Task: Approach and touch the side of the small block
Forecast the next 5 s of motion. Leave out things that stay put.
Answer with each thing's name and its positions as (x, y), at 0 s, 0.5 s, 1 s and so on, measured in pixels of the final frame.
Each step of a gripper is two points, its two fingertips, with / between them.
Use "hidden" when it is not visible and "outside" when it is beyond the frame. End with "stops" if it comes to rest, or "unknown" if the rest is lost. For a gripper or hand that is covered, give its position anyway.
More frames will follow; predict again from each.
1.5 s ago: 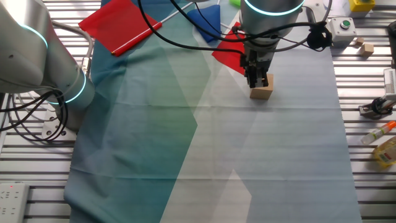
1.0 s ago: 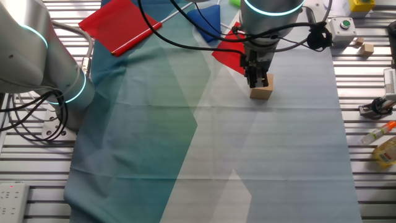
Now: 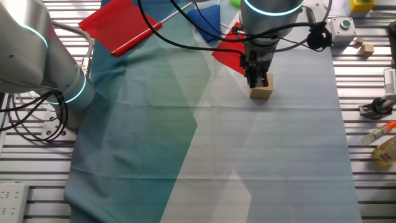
gripper: (251, 81)/(251, 81) (251, 82)/(251, 82) (251, 82)/(251, 82) (256, 82)/(256, 82) (284, 83)/(284, 83) (280, 83)/(280, 83) (275, 83)/(275, 83) stops

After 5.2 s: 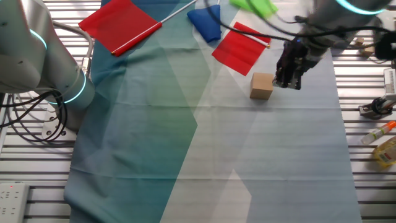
gripper: (276, 84)/(276, 84) (276, 83)/(276, 83) (277, 83)/(277, 83) (276, 91)/(276, 91) (273, 100)/(273, 100) (266, 102)/(266, 102) (265, 98)/(265, 98) (265, 95)/(265, 95) (265, 96)/(265, 96) (281, 95)/(281, 95) (291, 88)/(291, 88)

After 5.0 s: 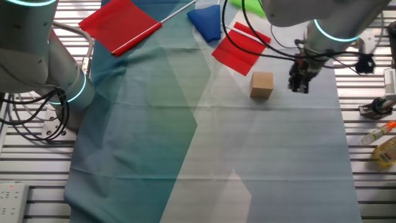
gripper: (290, 87)/(290, 87) (280, 86)/(280, 86) (275, 87)/(275, 87) (279, 85)/(279, 85) (289, 71)/(289, 71) (283, 69)/(283, 69) (275, 72)/(275, 72) stops

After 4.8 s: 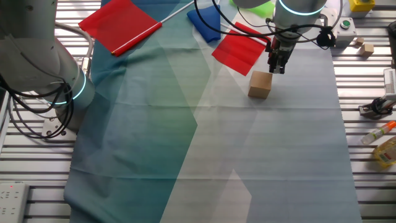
gripper: (273, 72)/(273, 72) (272, 73)/(272, 73) (270, 74)/(270, 74) (270, 74)/(270, 74) (270, 74)/(270, 74) (271, 74)/(271, 74) (270, 74)/(270, 74) (270, 74)/(270, 74) (268, 72)/(268, 72) (263, 73)/(263, 73) (258, 77)/(258, 77)

